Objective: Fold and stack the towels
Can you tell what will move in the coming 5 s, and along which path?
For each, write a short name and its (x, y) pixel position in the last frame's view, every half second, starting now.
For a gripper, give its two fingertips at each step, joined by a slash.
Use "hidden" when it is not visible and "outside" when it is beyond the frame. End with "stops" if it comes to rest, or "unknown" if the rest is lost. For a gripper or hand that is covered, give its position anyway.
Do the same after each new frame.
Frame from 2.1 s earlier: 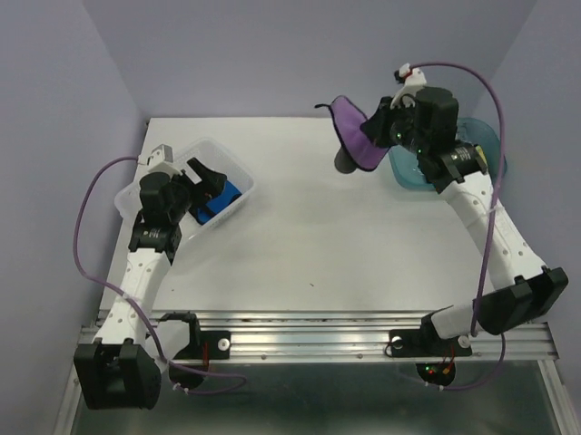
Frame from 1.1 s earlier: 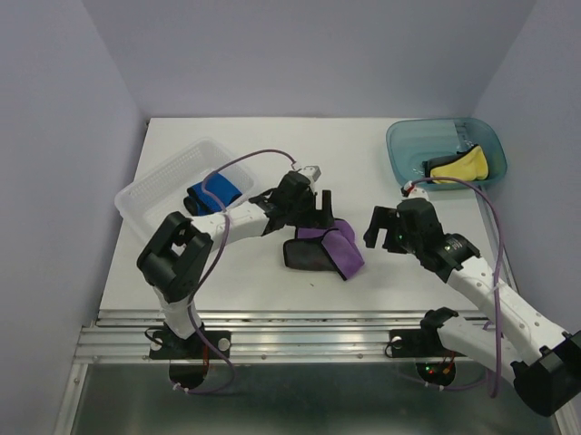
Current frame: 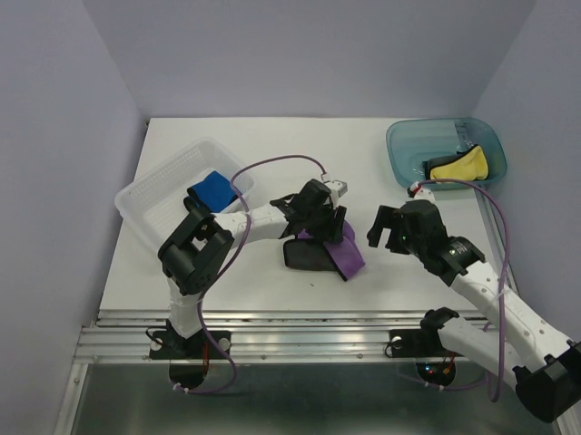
purple towel: (324, 247) (319, 244) (311, 241) (306, 242) (305, 239) (306, 202) (317, 175) (322, 221) (322, 228) stops
robot's left gripper: (329, 234)/(343, 240) (331, 236)/(331, 236) (287, 225)/(287, 225) (262, 240)/(262, 240) (266, 241)/(266, 241) (270, 182)/(270, 182) (274, 170)/(274, 170) (271, 245)/(298, 241) (279, 202)/(308, 199) (260, 259)/(288, 256) (274, 260)/(285, 258)
robot's right gripper: (369, 233)/(399, 239) (369, 235)/(400, 240) (355, 236)/(383, 239) (340, 246)/(367, 249) (342, 251)/(344, 251) (346, 184)/(346, 184) (366, 168)/(367, 168) (361, 246)/(389, 251) (352, 207)/(381, 212) (355, 251)/(384, 254) (354, 260)/(377, 263)

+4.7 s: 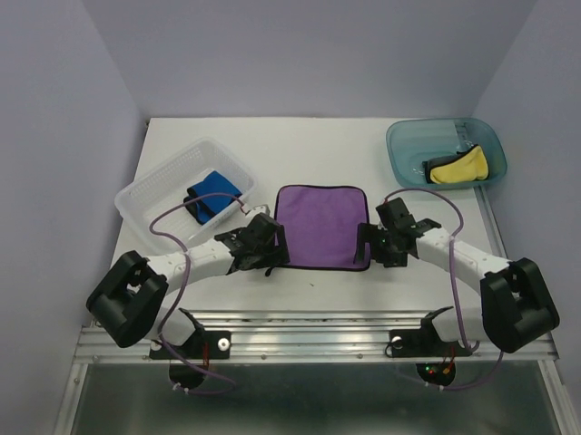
purple towel: (322, 228) (322, 228) (322, 228) (323, 226) (331, 234) (340, 243) (336, 228) (330, 221) (330, 227) stops
robot's left gripper: (262, 262)/(287, 258) (274, 262)/(285, 261) (278, 265)/(278, 265) (281, 259)/(281, 259) (281, 232)/(281, 232) (286, 220)/(286, 220) (288, 180)/(288, 180) (290, 184)/(290, 184) (286, 213)/(286, 213) (284, 224)/(284, 224) (283, 231)/(283, 231)
robot's right gripper: (354, 261)/(383, 265) (354, 261)/(376, 265) (357, 262)/(369, 264) (363, 260)/(363, 260) (371, 228)/(371, 228) (383, 215)/(383, 215) (376, 201)/(376, 201) (372, 195)/(372, 195) (372, 221)/(372, 221) (370, 235)/(370, 235) (368, 241)/(369, 242)

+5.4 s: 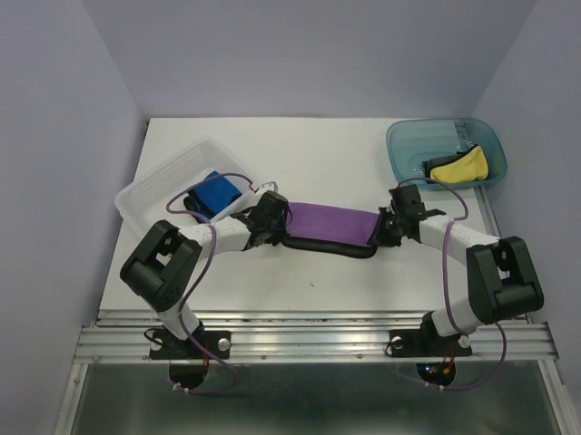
purple towel: (330, 230) (330, 231) (330, 232) (336, 234) (336, 234) (337, 234) (342, 236) (338, 238) (329, 238) stops
robot's left gripper: (284, 233)/(284, 233) (283, 230)/(283, 230) (278, 242)/(288, 240) (276, 229)/(299, 226) (282, 224)/(295, 222) (290, 227)/(293, 226) (300, 229)/(300, 229) (304, 232)/(304, 232) stops
robot's right gripper: (367, 243)/(368, 243) (366, 242)/(367, 242) (362, 248)/(372, 252) (367, 242)/(388, 249) (378, 240)/(392, 245) (380, 241)/(385, 242) (386, 240)/(386, 240) (358, 235)/(358, 235) (329, 236)/(329, 236) (318, 236)/(318, 236) (317, 237)/(317, 237)

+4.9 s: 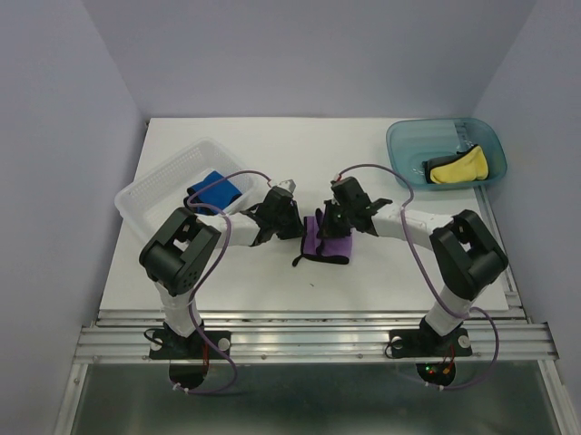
purple towel: (327, 238) (327, 238) (327, 238) (327, 238) (328, 237) (330, 236) (309, 228) (290, 205) (261, 180) (242, 172) (237, 174)
robot's left gripper: (306, 233)/(306, 233) (303, 234)/(306, 233) (291, 231)/(308, 228) (301, 228)/(322, 226) (307, 226)/(316, 225) (314, 224)/(314, 224) (296, 210)/(296, 210) (283, 188)/(283, 188) (247, 153)/(247, 153) (228, 148)/(228, 148) (217, 167)/(217, 167)
robot's right gripper: (317, 237)/(317, 237) (309, 233)/(317, 234) (319, 205)/(346, 208) (353, 209)/(384, 214) (355, 210)/(386, 214) (361, 211)/(392, 216) (365, 214)/(396, 219) stops

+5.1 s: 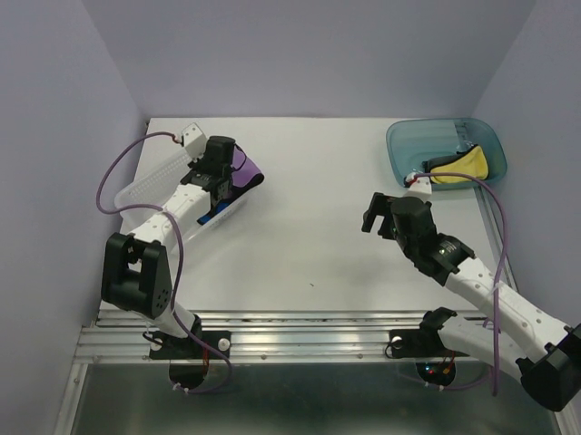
purple towel: (236, 174) (226, 177) (223, 179) (219, 184) (217, 183) (219, 185) (221, 190) (219, 192) stops
robot's left gripper: (216, 168)/(216, 168) (201, 173)/(201, 173) (204, 178)/(204, 178) (203, 167)/(203, 167) (211, 173)/(211, 173) (215, 162)/(215, 162) (208, 184)/(208, 184) (203, 192)/(203, 192) (194, 203)/(207, 189) (189, 187)/(211, 169) (205, 190)/(231, 182)

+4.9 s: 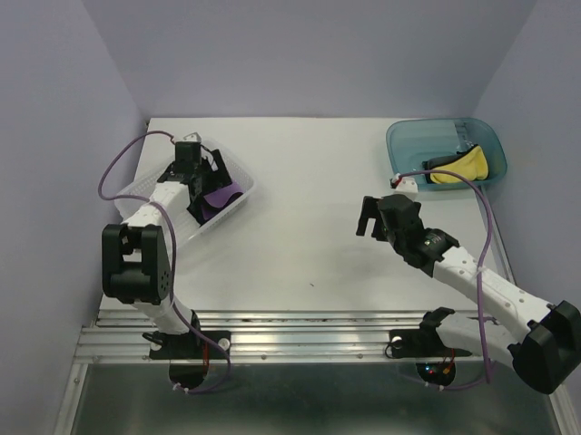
yellow towel: (458, 166) (458, 166) (458, 166) (458, 166) (457, 167) (453, 164) (386, 135) (336, 194) (308, 237) stops
robot's left gripper: (203, 190)/(229, 181) (207, 197)/(233, 193) (200, 180)/(228, 173) (195, 175)/(223, 167) (199, 183)/(226, 174) (199, 185)/(226, 176) (213, 188)/(238, 181) (244, 208)/(268, 203) (275, 221)/(299, 217) (282, 207)/(300, 206) (289, 202)/(289, 202)
robot's right gripper: (360, 220)/(392, 223) (360, 221)/(392, 224) (362, 217)/(394, 221) (417, 143)/(446, 157) (443, 164)/(468, 176) (453, 166)/(453, 166) (407, 119)/(410, 119) (377, 188)/(404, 193) (350, 225)/(376, 226) (332, 248)/(357, 246) (319, 241)/(342, 237)

